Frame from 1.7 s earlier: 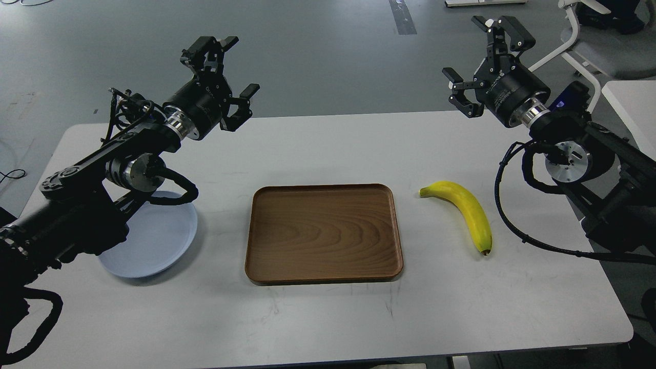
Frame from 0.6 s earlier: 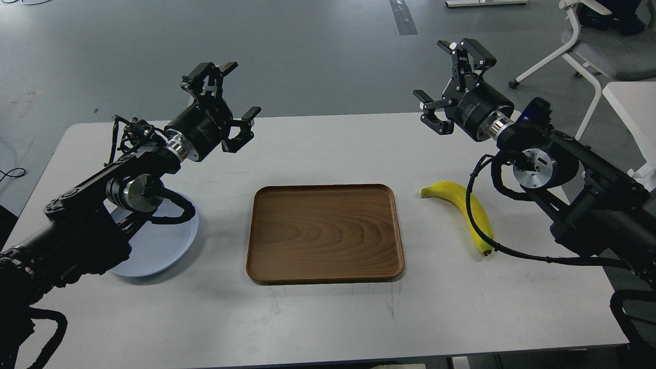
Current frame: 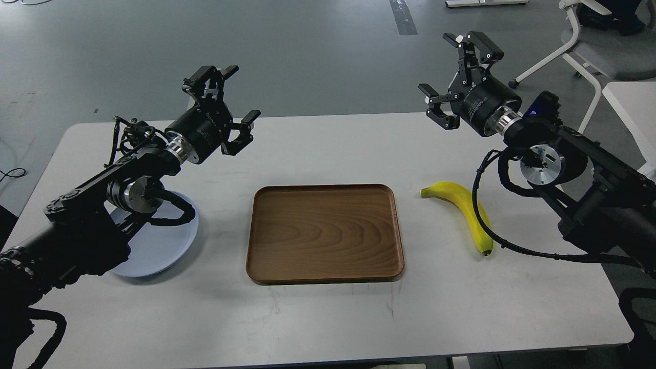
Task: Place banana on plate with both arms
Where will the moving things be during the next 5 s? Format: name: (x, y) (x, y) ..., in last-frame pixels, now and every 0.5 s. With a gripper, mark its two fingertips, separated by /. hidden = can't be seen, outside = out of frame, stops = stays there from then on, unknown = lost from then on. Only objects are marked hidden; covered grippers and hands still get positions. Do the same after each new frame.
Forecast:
light blue plate: (149, 234) (149, 234) (149, 234) (149, 234) (149, 234) (149, 234) (149, 234) (144, 231) (159, 202) (241, 181) (314, 210)
robot's left gripper: (233, 65)/(255, 106) (233, 66)/(255, 106) (219, 72)/(196, 85) (138, 167)/(104, 167) (134, 215)/(99, 217) (129, 220)/(94, 222) (120, 220)/(92, 223) (97, 231)/(97, 231) (99, 210)/(99, 210) (205, 156)/(205, 156) (302, 186)/(302, 186)
robot's right gripper: (449, 34)/(424, 80) (449, 35)/(425, 81) (450, 42)/(426, 88) (455, 44)/(431, 89) (461, 43)/(437, 88) (461, 43)/(437, 88) (460, 44)/(437, 89) (459, 49)/(436, 94) (459, 49)/(437, 93) (475, 44)/(451, 89) (499, 35)/(473, 81)

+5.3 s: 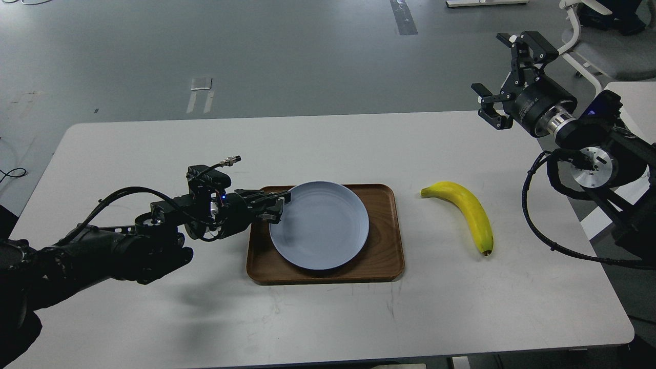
yellow banana: (465, 210) (465, 210) (465, 210) (465, 210) (464, 211) (446, 199) (394, 179) (332, 212) stops
robot's left gripper: (292, 196)/(292, 196) (302, 200)/(288, 194) (287, 113)/(263, 124) (249, 10)/(264, 55) (234, 18)/(250, 62) (226, 25)/(242, 68) (223, 23)/(239, 67) (208, 20)/(225, 63) (206, 17)/(223, 61) (215, 19)/(234, 63) (218, 37)/(240, 78)
robot's right gripper: (504, 34)/(478, 80) (502, 34)/(477, 80) (495, 43)/(491, 85) (470, 179)/(499, 166) (453, 209)/(476, 196) (459, 201)/(459, 201) (375, 166)/(375, 166) (319, 218)/(337, 190) (311, 181)/(336, 159) (439, 14)/(425, 59) (474, 34)/(448, 78)

